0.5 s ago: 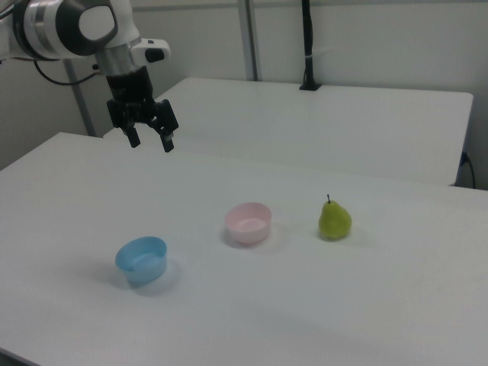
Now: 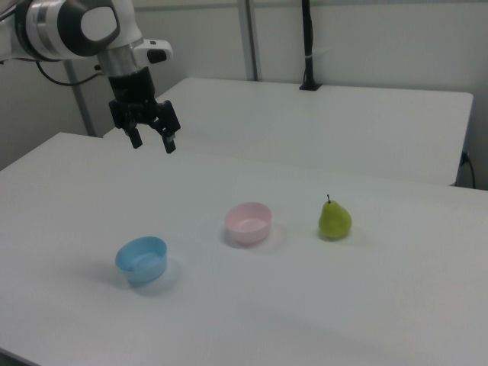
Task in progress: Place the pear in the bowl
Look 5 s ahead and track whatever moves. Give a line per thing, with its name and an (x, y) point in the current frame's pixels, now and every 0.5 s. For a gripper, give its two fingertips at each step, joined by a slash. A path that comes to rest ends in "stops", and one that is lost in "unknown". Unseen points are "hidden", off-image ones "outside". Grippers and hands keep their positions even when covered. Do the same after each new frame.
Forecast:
green pear: (335, 220) (335, 220) (335, 220) (335, 220) (335, 220) (335, 220) (335, 220) (336, 218) (340, 212) (323, 209) (297, 208)
gripper: (172, 151)/(141, 147) (182, 151)/(151, 147) (236, 159)/(203, 154) (294, 178)/(261, 172) (322, 197)/(290, 191) (336, 204)/(305, 197) (346, 215)/(315, 207) (346, 219)/(324, 213) (347, 213)/(328, 208) (348, 209)/(329, 206) (314, 208)/(296, 204)

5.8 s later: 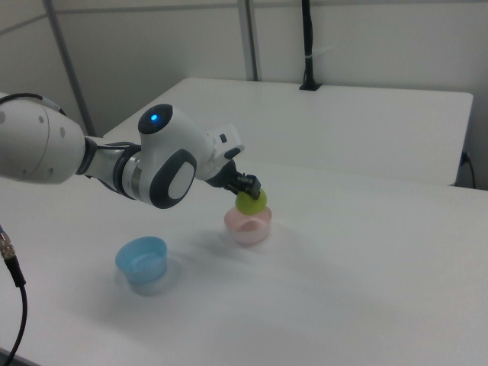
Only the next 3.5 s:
green pear: (250, 198) (249, 208) (247, 217) stops
gripper: (257, 196)/(240, 192) (255, 203)/(238, 199) (254, 214)/(238, 210) (259, 212)/(230, 205) (244, 188)/(216, 179) (217, 168)/(189, 159) (187, 157)/(158, 150) (174, 149)/(144, 142)

